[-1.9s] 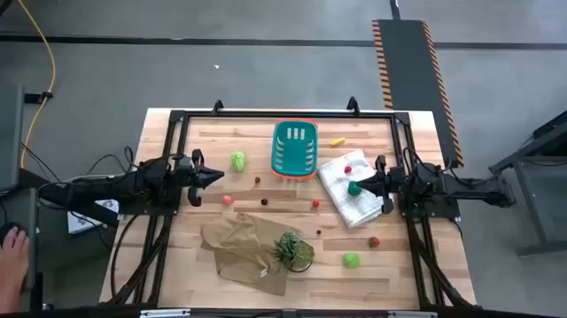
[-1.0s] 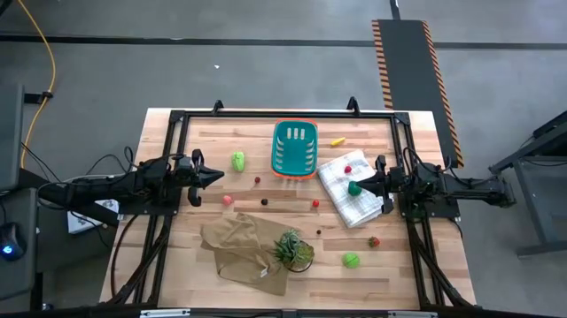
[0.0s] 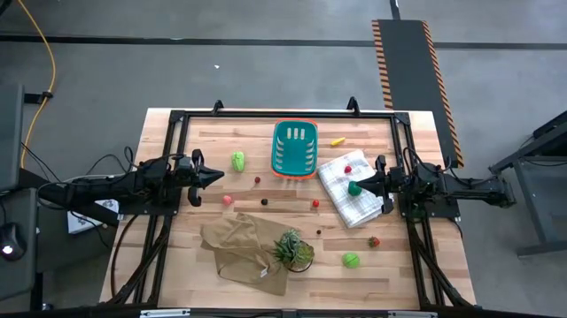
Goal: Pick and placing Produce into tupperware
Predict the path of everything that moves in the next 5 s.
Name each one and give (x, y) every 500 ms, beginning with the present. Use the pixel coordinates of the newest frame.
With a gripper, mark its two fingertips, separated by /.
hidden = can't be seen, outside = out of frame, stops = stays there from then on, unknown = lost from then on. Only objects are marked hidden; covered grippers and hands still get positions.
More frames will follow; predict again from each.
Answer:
robot's left gripper: (225, 175)/(225, 175) (225, 175)/(225, 175) (225, 175)/(225, 175) (224, 175)/(224, 175) (225, 175)/(225, 175) (224, 172)/(224, 172) (203, 151)/(203, 151) (189, 138)/(189, 138) (207, 135)/(208, 138) (225, 143)/(228, 155) (236, 149)/(239, 163)
robot's right gripper: (355, 184)/(355, 184) (355, 184)/(355, 184) (355, 184)/(355, 184) (357, 181)/(357, 181) (357, 175)/(357, 175) (358, 166)/(358, 166) (368, 154)/(368, 154) (369, 142)/(369, 142) (351, 159)/(356, 154) (359, 176)/(369, 170) (350, 177)/(360, 169)

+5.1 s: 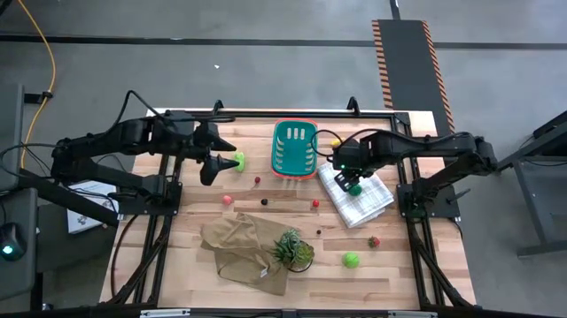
dark green toy pepper: (354, 188) (354, 188) (354, 188) (354, 188) (354, 188) (355, 188) (355, 188) (353, 185) (349, 179) (341, 171) (325, 165)
robot's right gripper: (350, 177)/(361, 168) (351, 182)/(368, 173) (346, 195)/(364, 189) (346, 191)/(363, 187) (346, 191)/(362, 187) (348, 192)/(360, 188) (348, 192)/(359, 189) (346, 190)/(356, 186) (346, 183)/(356, 179) (337, 174)/(348, 169) (321, 166)/(330, 161)

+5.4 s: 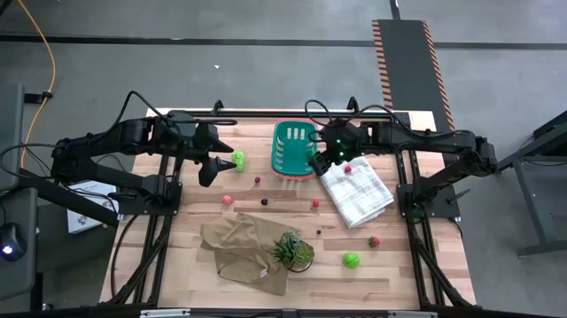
dark green toy pepper: (313, 161) (301, 161) (299, 152) (302, 134) (308, 121) (308, 117) (304, 116) (297, 120) (293, 127) (292, 133) (293, 140)
robot's right gripper: (310, 163)/(317, 158) (299, 167)/(303, 160) (298, 158)/(302, 151) (302, 140)/(306, 133) (308, 127)/(312, 121) (307, 126)/(311, 120) (304, 121)/(308, 115) (295, 126)/(299, 121) (291, 132)/(295, 127) (290, 139)/(294, 134) (293, 145)/(297, 138)

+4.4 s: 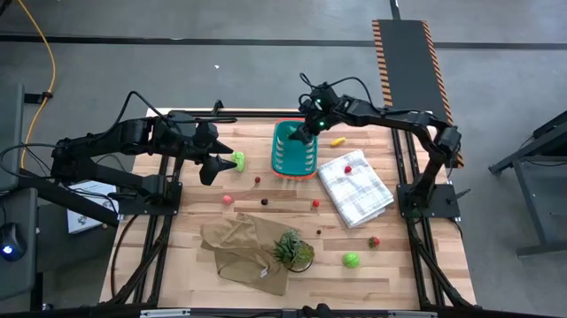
dark green toy pepper: (292, 133) (293, 139) (295, 143) (294, 141) (293, 140) (294, 142) (294, 146) (294, 151) (294, 155) stops
robot's right gripper: (289, 138)/(294, 133) (293, 144)/(298, 138) (294, 150)/(298, 141) (294, 149)/(298, 140) (292, 146)/(295, 137) (294, 151)/(297, 142) (295, 154)/(297, 145) (295, 157)/(297, 148) stops

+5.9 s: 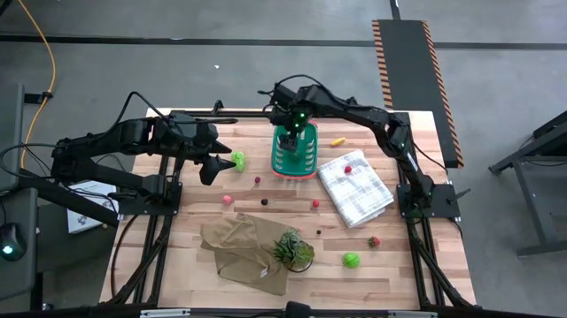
robot's right gripper: (284, 143)/(287, 131) (279, 136)/(283, 125) (285, 123)/(289, 111) (302, 113)/(306, 99) (298, 132)/(302, 119) (321, 145)/(327, 137) (344, 154)/(352, 150) (350, 160)/(360, 156) (347, 169)/(358, 164) stops

